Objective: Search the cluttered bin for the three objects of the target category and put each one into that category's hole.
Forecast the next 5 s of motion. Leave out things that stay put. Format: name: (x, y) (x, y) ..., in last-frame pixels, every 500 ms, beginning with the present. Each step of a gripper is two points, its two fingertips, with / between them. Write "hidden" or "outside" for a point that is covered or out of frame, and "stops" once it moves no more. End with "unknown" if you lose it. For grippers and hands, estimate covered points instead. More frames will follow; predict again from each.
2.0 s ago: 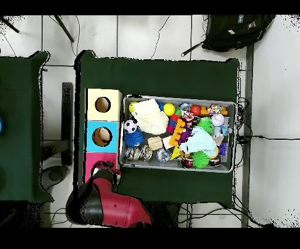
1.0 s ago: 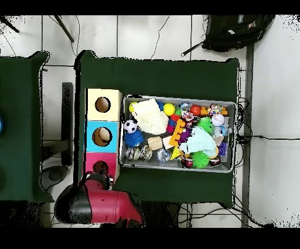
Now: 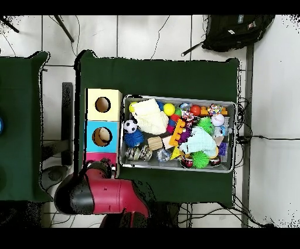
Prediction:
gripper: (109, 159)/(109, 159) (122, 152)/(122, 152) (139, 143)/(139, 143) (159, 137)/(159, 137) (164, 131)/(164, 131) (169, 131)/(169, 131) (182, 132)/(182, 132) (192, 128)/(192, 128) (191, 128)/(191, 128) (188, 134)/(188, 134) (186, 140)/(186, 140)

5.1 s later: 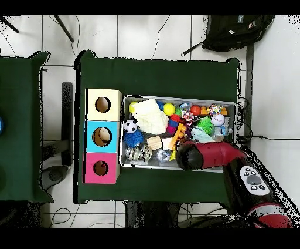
light blue cloth: (200, 142) (202, 143) (207, 142) (211, 142) (212, 143) (212, 144) (210, 145) (209, 146) stops
yellow cone toy: (176, 154) (176, 154) (176, 153) (176, 153) (176, 153) (176, 153) (176, 153) (176, 153) (174, 152) (172, 150) (169, 146)
tan toy animal: hidden hidden hidden (186, 152) (186, 152) (186, 152) (185, 152) (183, 152) (181, 151) (179, 151) (177, 150)
small red shoe: hidden hidden hidden (187, 163) (187, 163) (187, 162) (186, 162) (182, 162) (178, 161) (176, 161) (174, 160)
gripper: (186, 141)/(186, 141) (189, 140)/(189, 140) (200, 139)/(200, 139) (208, 142)/(208, 142) (210, 143)/(210, 143) (211, 145)/(211, 145) (205, 150)/(205, 150) (200, 152)/(200, 152) (193, 155)/(193, 155) (189, 154)/(189, 154) (181, 152)/(190, 152)

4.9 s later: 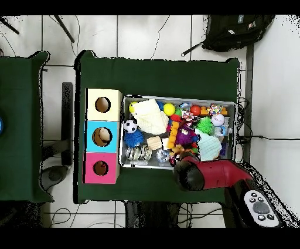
tan toy animal: (177, 150) (175, 149) (173, 149) (173, 149) (168, 148) (162, 148) (162, 148) (162, 148) (161, 147) (157, 144) (156, 143)
small red shoe: (174, 160) (173, 160) (172, 160) (171, 160) (165, 159) (160, 159) (159, 159) (159, 159) (157, 158) (153, 157) (152, 156)
small basketball: (188, 156) (188, 156) (187, 156) (187, 155) (184, 153) (183, 154) (181, 154) (181, 154) (181, 154) stops
shiny silver ball: (163, 156) (162, 156) (162, 156) (161, 156) (158, 155) (154, 155) (153, 155) (153, 155) (152, 155) hidden hidden
gripper: (184, 152)/(189, 152) (178, 150)/(187, 150) (176, 152)/(185, 152) (173, 152)/(182, 152) (166, 151)/(175, 151) (160, 153)/(168, 152) (160, 152)/(168, 152) (160, 153)/(169, 152) (157, 151)/(166, 151) (152, 150)/(160, 150) (152, 150)/(161, 150)

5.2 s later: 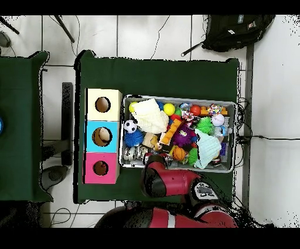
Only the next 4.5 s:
gripper: (152, 150)/(161, 150) (151, 148)/(160, 148) (150, 144)/(159, 145) (146, 145)/(155, 145) (147, 148)/(156, 148) (150, 148)/(159, 149) (155, 149)/(163, 150) (157, 150)/(165, 151) (155, 150)/(164, 151) (158, 148)/(160, 149)

